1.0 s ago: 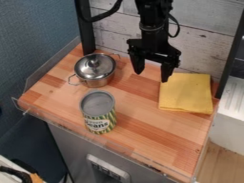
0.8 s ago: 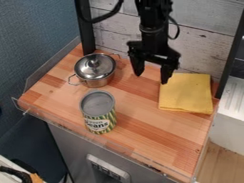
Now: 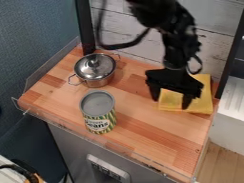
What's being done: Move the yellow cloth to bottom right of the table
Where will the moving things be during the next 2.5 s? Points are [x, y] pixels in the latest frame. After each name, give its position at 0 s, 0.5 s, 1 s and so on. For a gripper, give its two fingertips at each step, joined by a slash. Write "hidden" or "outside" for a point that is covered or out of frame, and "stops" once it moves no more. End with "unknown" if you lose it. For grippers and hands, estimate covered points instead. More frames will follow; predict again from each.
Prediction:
yellow cloth: [186, 93] [186, 93] [186, 93] [173, 106] [159, 126] [159, 137]
black robot gripper: [156, 101]/[184, 110] [171, 94]/[199, 100] [168, 95]/[194, 100] [156, 107]/[182, 115] [140, 124]/[165, 136] [140, 131]/[165, 146]

